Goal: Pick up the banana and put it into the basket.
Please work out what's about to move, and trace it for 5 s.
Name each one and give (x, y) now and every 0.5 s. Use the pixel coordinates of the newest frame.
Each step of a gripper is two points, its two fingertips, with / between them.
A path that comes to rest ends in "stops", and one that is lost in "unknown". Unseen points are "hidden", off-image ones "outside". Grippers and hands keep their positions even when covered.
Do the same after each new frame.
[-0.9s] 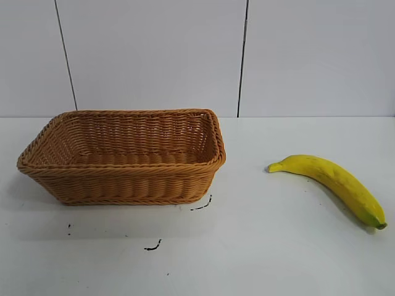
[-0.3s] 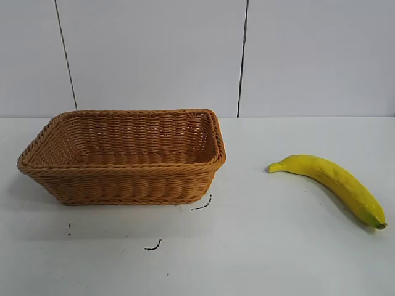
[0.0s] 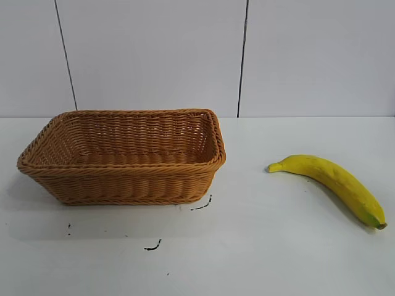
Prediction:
yellow banana: (336, 182) (336, 182) (336, 182) (336, 182) (336, 182) (335, 182) (340, 144) (337, 85) (273, 68) (177, 74) (122, 97)
black robot gripper: outside outside (330, 134)/(387, 123) (319, 158)/(372, 145) (312, 178)/(362, 167) (321, 189)/(353, 180) (331, 156)/(357, 146) (329, 98)/(357, 87) (267, 81)/(291, 71) (175, 88)/(191, 78) (122, 110)/(131, 100)

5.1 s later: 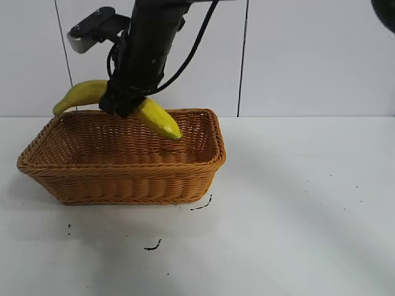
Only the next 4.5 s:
yellow banana: (122, 105) (131, 136) (139, 154) (143, 156) (146, 157) stops
black robot gripper: (122, 117)/(131, 107) (131, 148)/(140, 137) (124, 151)/(146, 135) (176, 107)/(213, 99) (239, 69)/(289, 68) (306, 71)/(360, 75) (322, 80)/(383, 86) outside outside outside

